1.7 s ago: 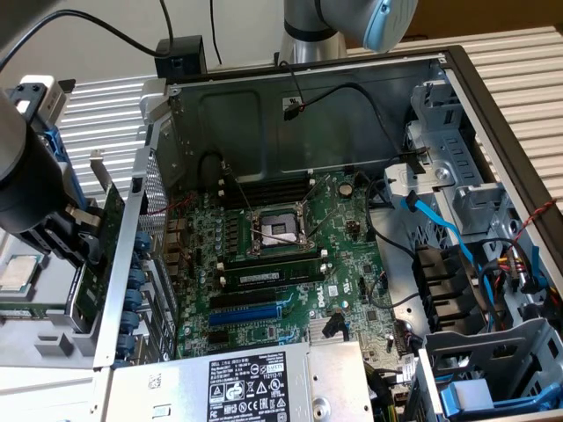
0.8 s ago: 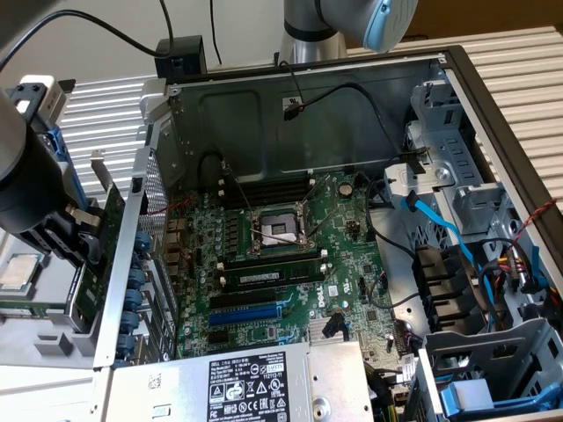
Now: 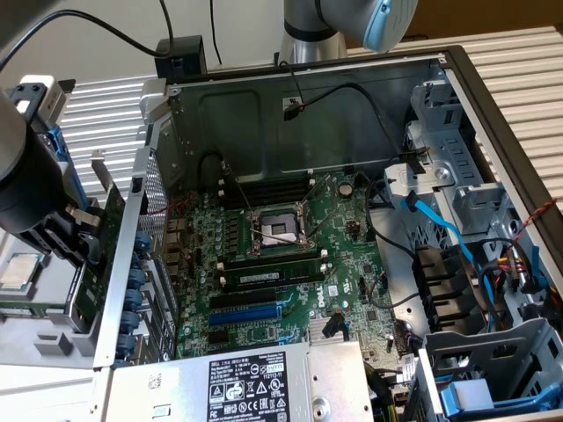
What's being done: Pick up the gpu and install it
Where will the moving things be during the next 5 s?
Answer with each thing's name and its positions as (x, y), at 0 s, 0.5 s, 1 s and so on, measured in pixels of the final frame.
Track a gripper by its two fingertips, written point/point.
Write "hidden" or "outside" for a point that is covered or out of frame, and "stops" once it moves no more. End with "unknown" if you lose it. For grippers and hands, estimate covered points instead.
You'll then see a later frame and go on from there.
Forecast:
green graphics card: (94, 261) (94, 260) (94, 260) (94, 259) (94, 258) (94, 257) (94, 256) (93, 255) (93, 254) (92, 251) (91, 247)
black robot gripper: (86, 270)/(101, 270) (86, 269)/(101, 269) (85, 269)/(100, 269) (85, 269)/(100, 269) (84, 268)/(99, 268) (84, 267)/(99, 267) (83, 266)/(98, 266) (82, 266)/(97, 266) (82, 265)/(97, 265) (80, 261)/(95, 261) (77, 258)/(92, 258)

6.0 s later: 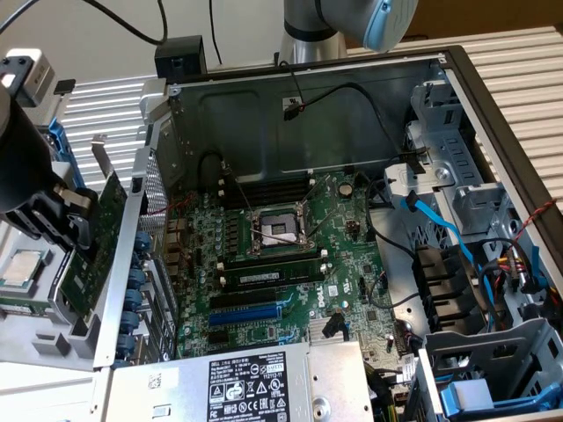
green graphics card: (90, 246) (89, 244) (88, 242) (85, 236) (82, 231) (78, 225) (71, 217) (63, 204) (57, 193) (56, 190) (55, 189)
black robot gripper: (76, 256)/(91, 257) (75, 255)/(90, 256) (73, 252)/(88, 253) (69, 246)/(84, 247) (64, 240)/(79, 242) (60, 236)/(76, 237) (55, 227)/(70, 228) (47, 213)/(63, 214) (42, 201)/(58, 202) (41, 198)/(56, 199) (40, 197)/(55, 198)

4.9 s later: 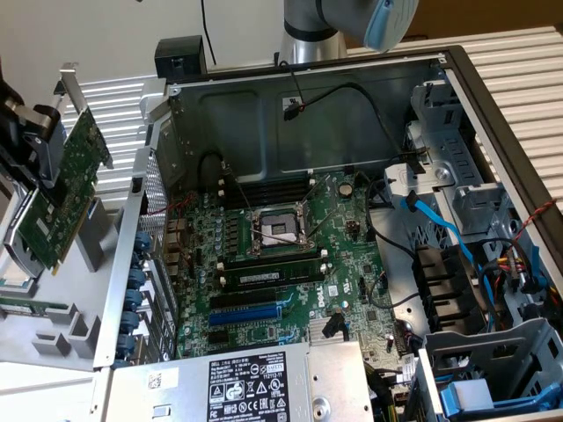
green graphics card: (55, 189) (55, 189) (53, 186) (48, 178) (44, 170) (40, 162) (36, 155) (31, 154) (26, 154) (24, 147) (26, 139)
black robot gripper: (40, 197)/(55, 198) (40, 197)/(55, 198) (37, 194)/(53, 195) (32, 186)/(48, 186) (27, 178)/(44, 178) (22, 170)/(39, 170) (18, 163)/(35, 164) (12, 162)/(29, 163) (5, 163)/(23, 163) (3, 155)/(21, 155) (5, 147)/(23, 147)

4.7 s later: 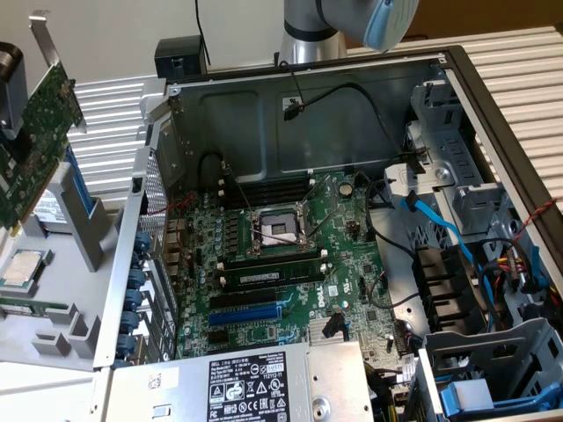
green graphics card: (24, 144) (27, 136) (30, 129) (34, 119) (39, 106) (52, 99) (69, 95) (86, 91) (104, 88) (123, 84) (142, 81)
black robot gripper: (3, 152)/(20, 152) (6, 144)/(24, 144) (9, 137)/(28, 138) (14, 125)/(32, 126) (20, 112)/(38, 112) (35, 105)/(53, 105) (55, 100)/(72, 100) (73, 96)/(91, 96) (92, 91)/(109, 91) (112, 87)/(129, 87) (130, 82)/(148, 81)

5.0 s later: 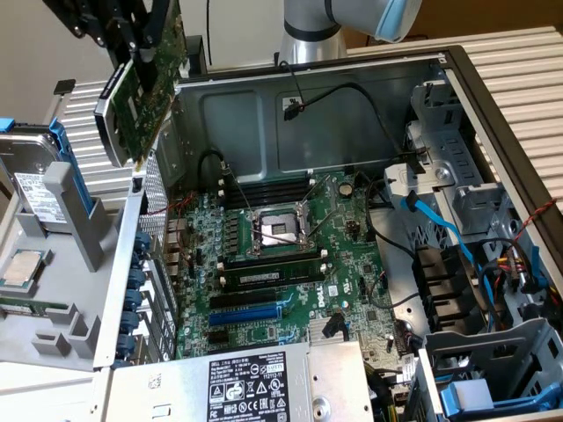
green graphics card: (142, 81) (162, 78) (183, 77) (203, 77) (213, 79) (222, 80) (231, 81) (241, 79) (254, 77) (265, 76) (265, 76)
black robot gripper: (130, 82)/(148, 81) (152, 77)/(169, 76) (173, 73)/(190, 73) (195, 70)/(212, 70) (205, 71)/(222, 71) (215, 72)/(231, 71) (225, 72)/(241, 71) (236, 70)/(252, 70) (249, 69)/(265, 69) (259, 68)/(275, 68) (259, 68)/(275, 68)

